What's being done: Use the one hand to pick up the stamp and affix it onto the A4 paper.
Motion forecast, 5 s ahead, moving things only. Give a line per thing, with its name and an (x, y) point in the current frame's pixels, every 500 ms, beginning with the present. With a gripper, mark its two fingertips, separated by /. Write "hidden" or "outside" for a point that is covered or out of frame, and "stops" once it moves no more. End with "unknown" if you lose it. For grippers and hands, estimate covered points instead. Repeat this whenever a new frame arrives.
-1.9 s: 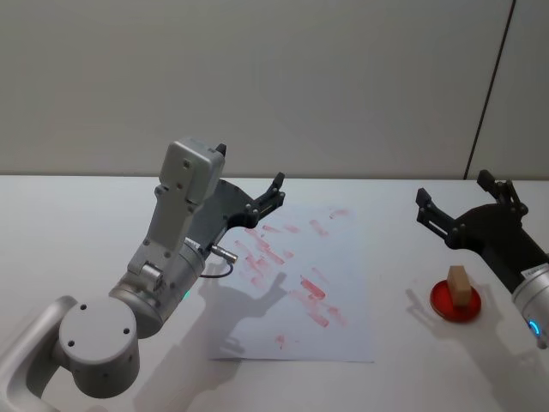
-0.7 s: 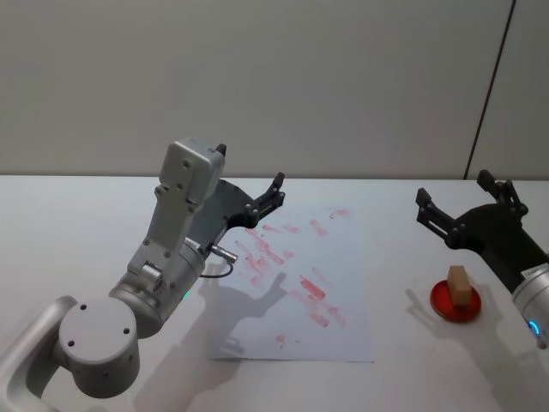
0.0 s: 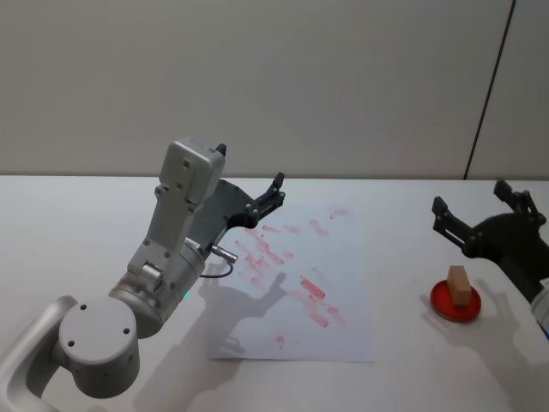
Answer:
robot's right gripper: (436, 207)/(494, 191) (448, 251)/(508, 237) (458, 308)/(517, 296) (452, 328)/(507, 316) (435, 317)/(488, 303) (435, 316)/(488, 302) (423, 294)/(476, 279) (424, 294)/(476, 280) (423, 295)/(475, 281) (425, 291)/(463, 280) (437, 287)/(451, 283)

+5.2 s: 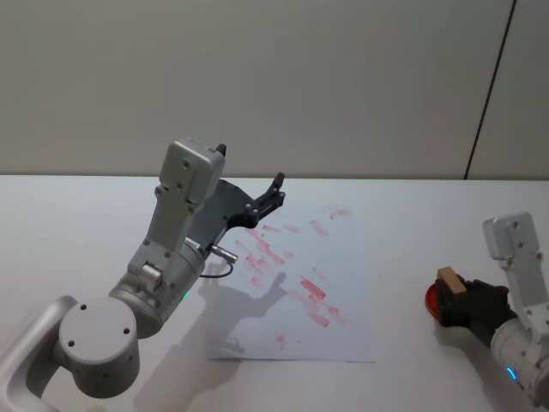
wooden stamp: (450, 287) (441, 266) (402, 233) (341, 232) (302, 252) (297, 271) (297, 253) (301, 209) (360, 219) (410, 249) (444, 275)
robot's right gripper: (438, 287)/(450, 284) (430, 269)/(442, 265) (386, 230)/(398, 224) (317, 227)/(327, 220) (288, 260)/(296, 253) (289, 277)/(297, 270) (284, 274)/(293, 267) (283, 210)/(292, 204) (345, 216)/(355, 210) (415, 257)/(426, 252) (439, 280)/(450, 275)

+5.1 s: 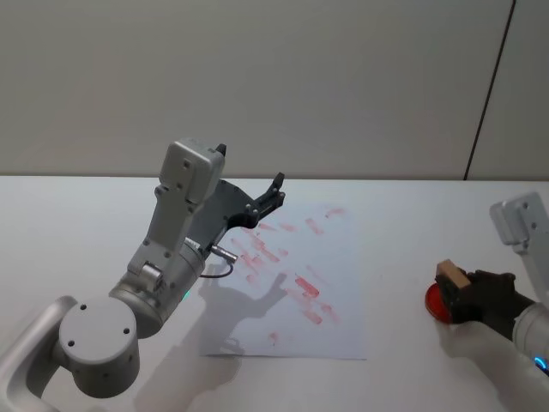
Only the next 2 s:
wooden stamp: (451, 281) (447, 292) (438, 294) (427, 297) (424, 295)
round red ink pad: (450, 302) (449, 302) (442, 304) (433, 306) (429, 306)
robot's right gripper: (440, 284)/(451, 279) (435, 297)/(446, 292) (422, 303)/(451, 289) (413, 309)/(460, 287) (409, 305)/(455, 283)

